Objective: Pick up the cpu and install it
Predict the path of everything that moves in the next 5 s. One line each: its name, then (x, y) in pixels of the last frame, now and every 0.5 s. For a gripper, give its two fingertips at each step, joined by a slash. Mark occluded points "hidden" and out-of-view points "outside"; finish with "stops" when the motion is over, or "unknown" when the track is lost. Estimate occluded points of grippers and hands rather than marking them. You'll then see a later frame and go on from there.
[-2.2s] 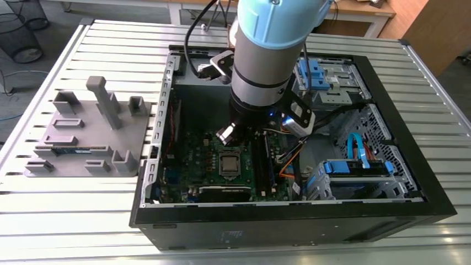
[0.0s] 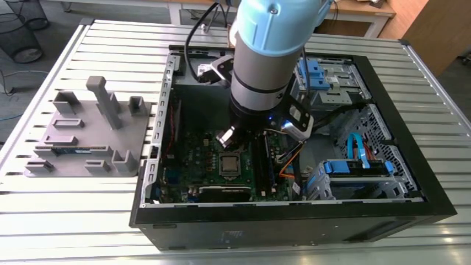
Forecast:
gripper: (245, 147)/(244, 147) (245, 148)/(244, 148) (245, 148)/(244, 149) (245, 149)/(244, 149) (244, 150)/(244, 150) (244, 150)/(244, 150) (244, 152)/(243, 152) (244, 154)/(243, 154) (244, 156)/(243, 156) stops

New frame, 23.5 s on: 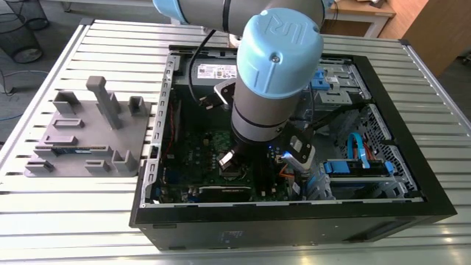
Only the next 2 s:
gripper: (247, 166)/(246, 166) (241, 164)/(241, 164) (236, 164)/(236, 164) (237, 161)/(237, 161) (238, 158)/(237, 158)

